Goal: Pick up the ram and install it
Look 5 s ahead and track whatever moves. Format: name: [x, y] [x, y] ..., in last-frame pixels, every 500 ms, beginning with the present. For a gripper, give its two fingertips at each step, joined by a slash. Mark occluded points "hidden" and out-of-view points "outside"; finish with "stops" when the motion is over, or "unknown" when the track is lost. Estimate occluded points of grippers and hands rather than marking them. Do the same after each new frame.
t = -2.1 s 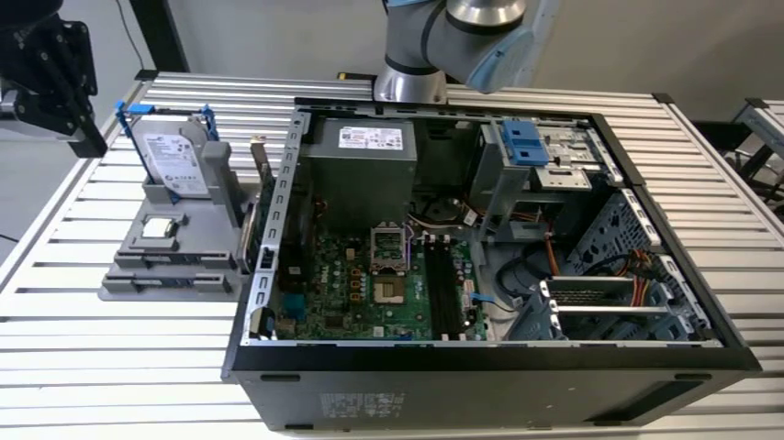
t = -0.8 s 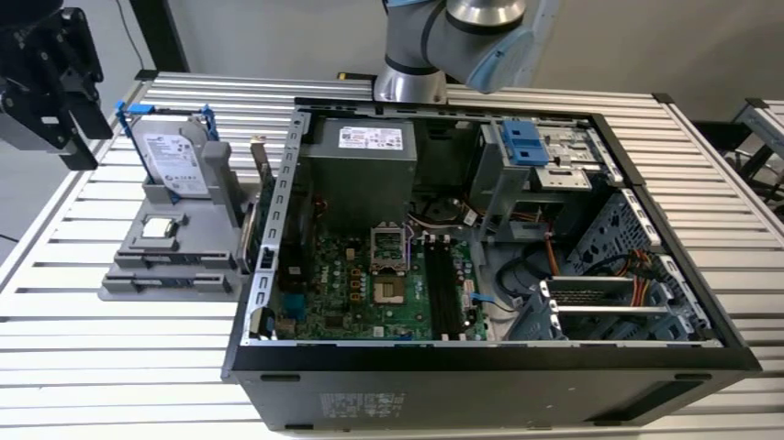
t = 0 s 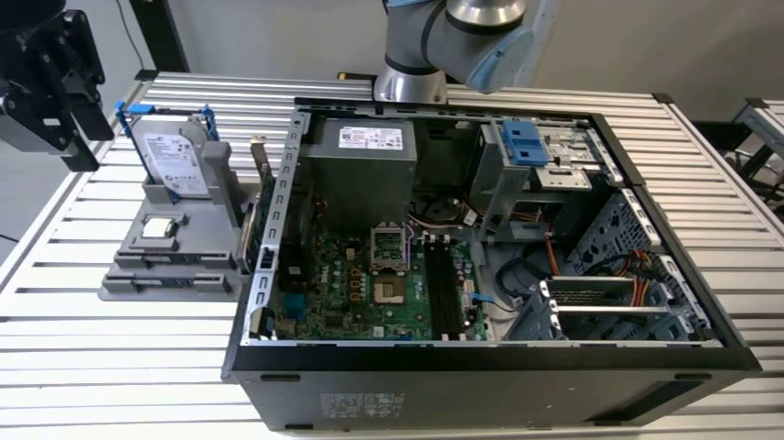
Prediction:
gripper: [104, 111]/[70, 176] [106, 115]/[73, 179] [107, 115]/[73, 179] [110, 118]/[78, 182] [115, 123]/[84, 187] [119, 129]/[88, 193] [122, 134]/[92, 198] [125, 139]/[95, 203] [127, 144]/[98, 207] [129, 147]/[101, 211] [131, 151]/[103, 214]

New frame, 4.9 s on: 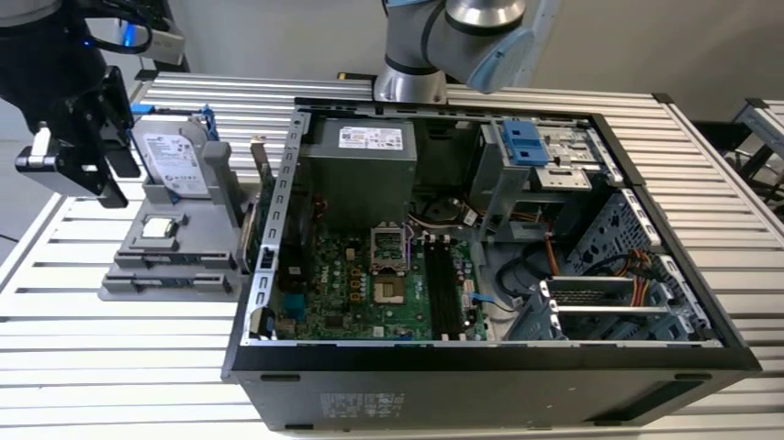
gripper: [131, 150]/[103, 214] [132, 153]/[105, 217] [134, 156]/[107, 219] [135, 158]/[108, 222] [136, 161]/[110, 224] [138, 164]/[112, 226] [139, 167]/[114, 229] [142, 172]/[117, 234] [145, 177]/[121, 240] [148, 183]/[125, 245] [151, 189]/[129, 251]

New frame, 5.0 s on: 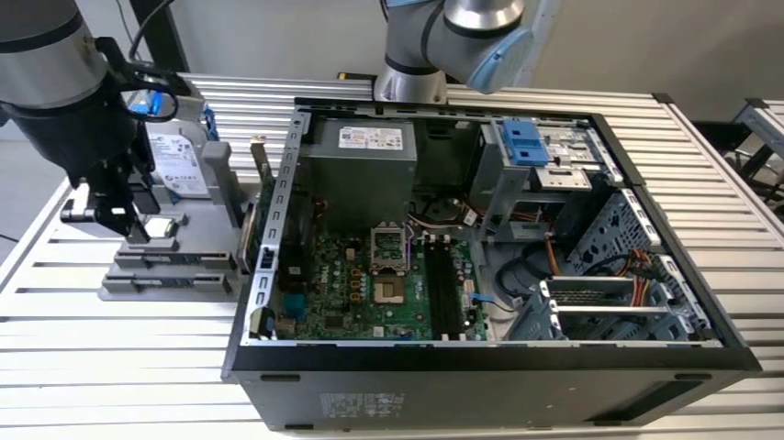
gripper: [151, 189]/[129, 251] [153, 195]/[131, 256] [156, 200]/[134, 261] [158, 206]/[136, 267] [160, 211]/[139, 272] [162, 217]/[141, 278] [164, 223]/[144, 284] [166, 229]/[146, 290] [169, 234]/[149, 295] [171, 240]/[150, 300] [173, 244]/[152, 304]

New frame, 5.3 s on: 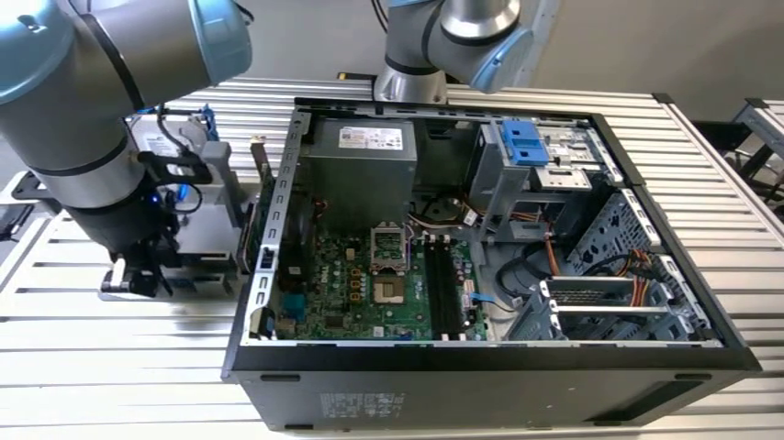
gripper: [175, 246]/[153, 306] [171, 244]/[155, 304] [173, 241]/[156, 300] [174, 240]/[155, 299] [174, 242]/[154, 301] [173, 246]/[152, 307] [172, 247]/[151, 307] [172, 247]/[151, 308] [172, 248]/[151, 309] [166, 282]/[166, 282] [165, 282]/[165, 282]

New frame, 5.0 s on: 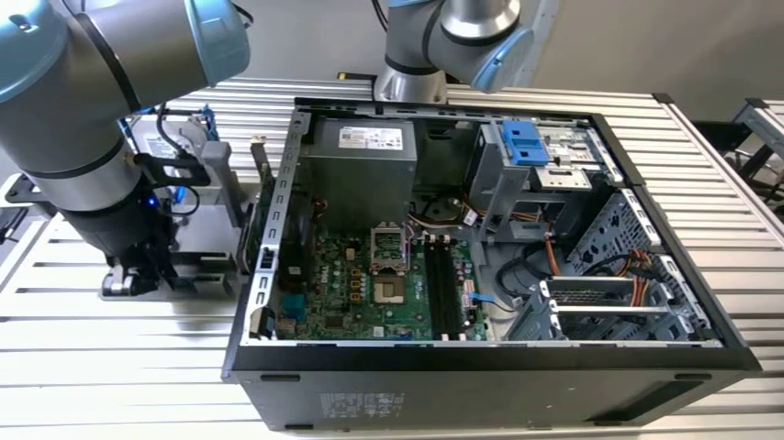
RAM stick: [165, 281] [165, 282] [164, 284] [164, 284] [164, 284] [164, 283] [162, 280] [159, 276] [157, 272] [154, 268] [151, 263]
gripper: [165, 282]/[165, 282] [165, 282]/[165, 282] [165, 283]/[165, 283] [165, 283]/[165, 283] [165, 283]/[165, 283] [165, 283]/[165, 283] [164, 281]/[164, 281] [160, 275]/[160, 275] [157, 270]/[157, 270] [155, 267]/[155, 267] [153, 263]/[153, 263]

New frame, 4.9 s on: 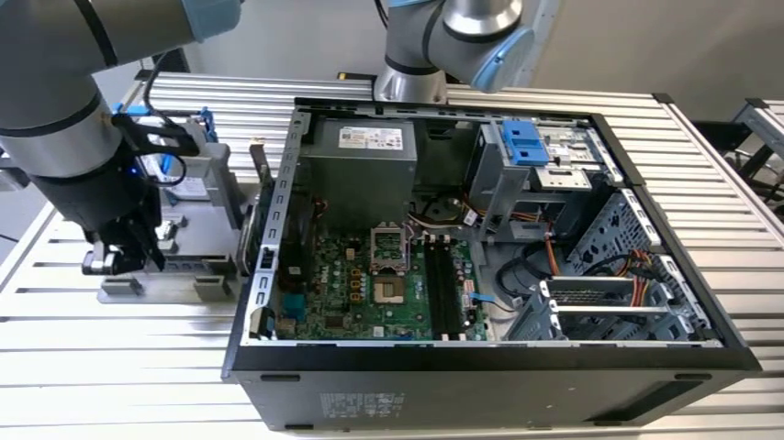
RAM stick: [152, 264] [149, 259] [145, 255] [142, 250] [138, 246] [133, 237] [127, 230] [122, 223] [118, 217] [111, 208] [105, 200]
gripper: [153, 264]/[153, 264] [150, 259]/[150, 259] [146, 253]/[146, 253] [142, 247]/[142, 247] [138, 240]/[138, 240] [133, 233]/[133, 233] [129, 227]/[129, 227] [125, 220]/[125, 220] [119, 212]/[119, 212] [115, 205]/[115, 205] [109, 196]/[109, 196]

